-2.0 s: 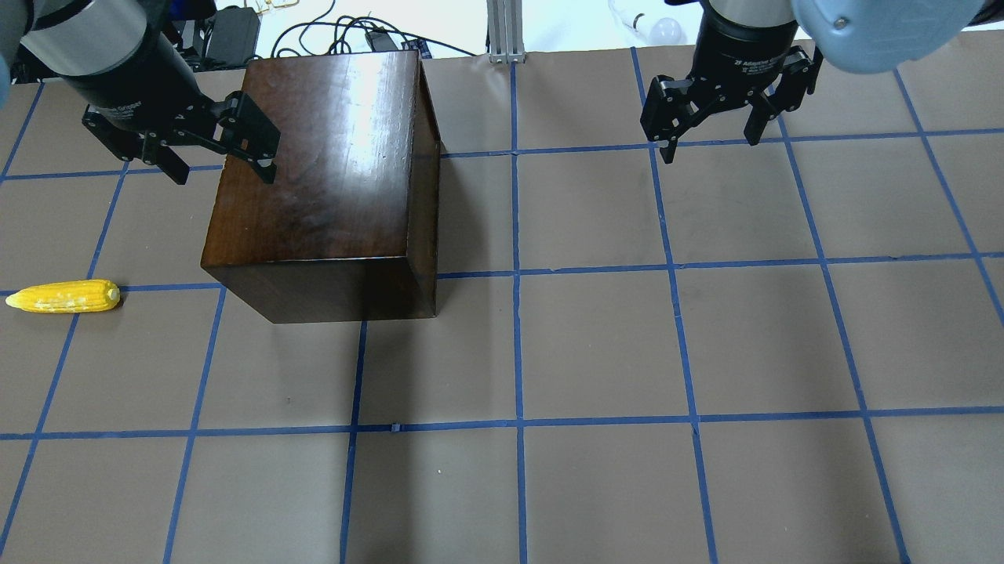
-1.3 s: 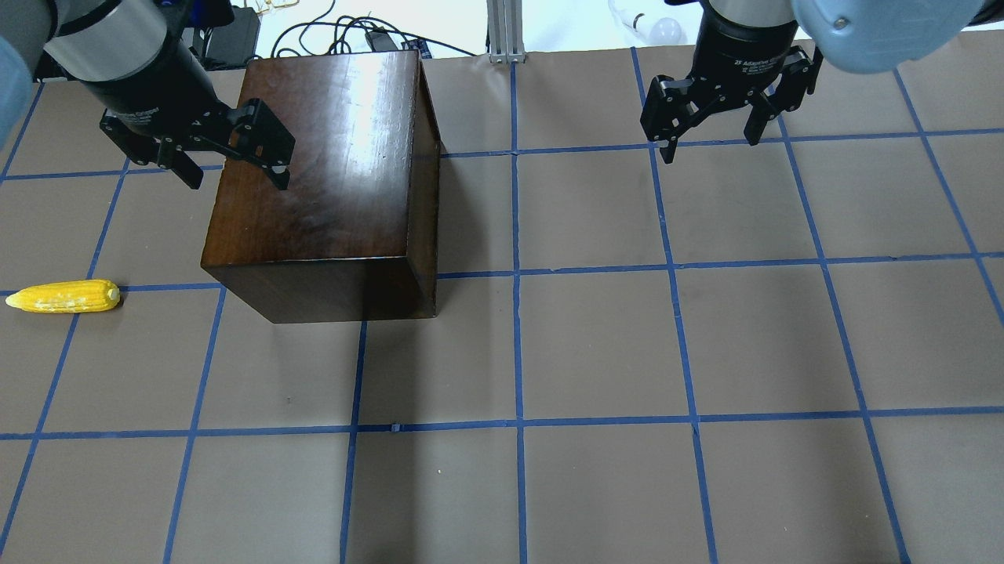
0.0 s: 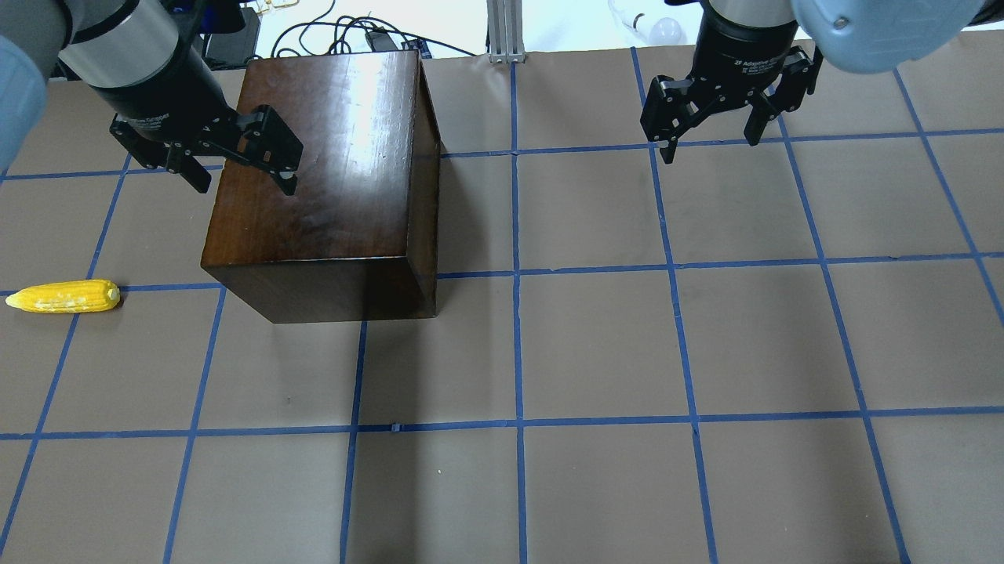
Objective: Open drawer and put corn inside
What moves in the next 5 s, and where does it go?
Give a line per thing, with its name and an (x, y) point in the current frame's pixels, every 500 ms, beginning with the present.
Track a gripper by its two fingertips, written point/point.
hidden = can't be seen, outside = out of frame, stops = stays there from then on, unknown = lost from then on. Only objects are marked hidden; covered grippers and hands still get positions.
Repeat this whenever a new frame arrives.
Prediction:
robot's left gripper: (212, 186)/(290, 187) (213, 186)/(291, 187) (214, 187)/(292, 188) (197, 194)/(278, 195) (188, 196)/(270, 197) (195, 177)/(269, 171) (140, 156)/(206, 140) (106, 184)/(160, 170) (136, 198)/(181, 182) (163, 203)/(203, 185) (184, 201)/(221, 182)

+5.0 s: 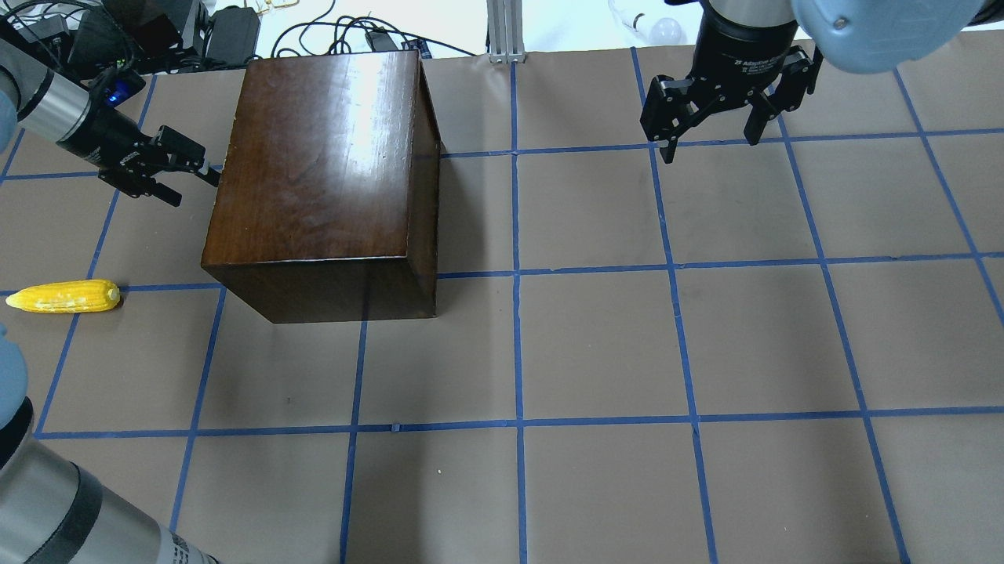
wooden drawer with pale interior: hidden hidden hidden hidden hidden hidden (259, 183) (252, 183) (236, 185) (221, 187) (204, 190)
robot's left gripper: (183, 201)/(220, 182) (196, 201)/(233, 183) (201, 199)/(238, 183) (203, 202)/(240, 187) (203, 205)/(240, 189) (188, 203)/(228, 190) (175, 202)/(216, 191) (156, 199)/(198, 188) (138, 199)/(181, 187) (122, 201)/(164, 188) (102, 207)/(145, 192)

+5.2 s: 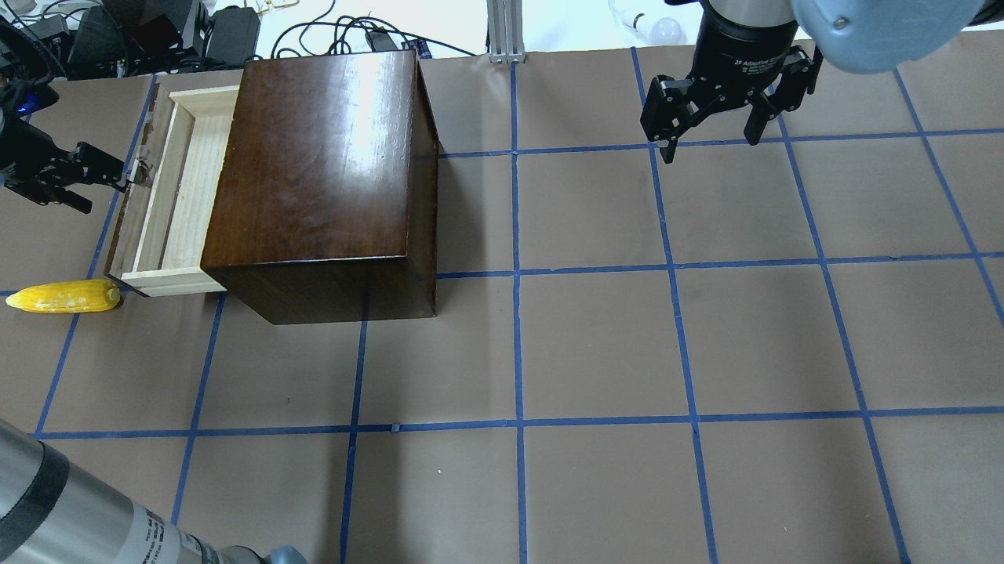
robot's left gripper: (92, 207)/(135, 193) (72, 199)/(117, 185) (11, 178)/(64, 174) outside outside outside (36, 243)/(14, 293) (55, 273)/(35, 322) (71, 277)/(52, 325) (79, 279)/(65, 318) (76, 282)/(69, 303)

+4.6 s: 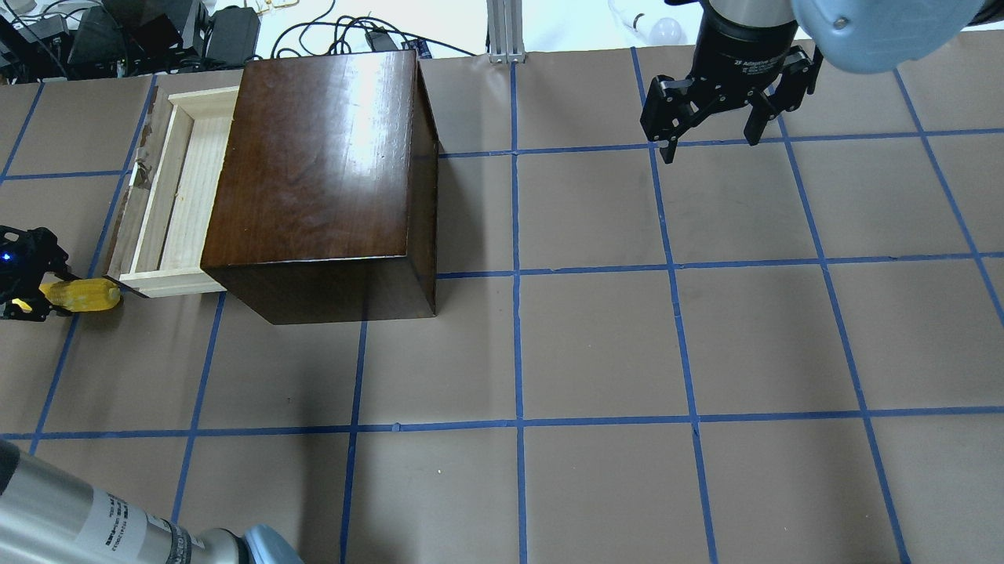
yellow corn cob: (67, 296) (66, 290) (40, 251) (13, 210) (23, 177) (80, 164) (129, 170) (167, 177) (175, 186) (178, 193) (179, 196)
robot's left gripper: (79, 282)/(68, 315) (75, 279)/(68, 300) (48, 262)/(49, 283) (6, 213)/(13, 224) (24, 174)/(38, 178) (83, 159)/(100, 158) (141, 161)/(157, 159) (167, 175)/(183, 173) (153, 176)/(193, 170) (113, 145)/(172, 136) (133, 130)/(205, 124)

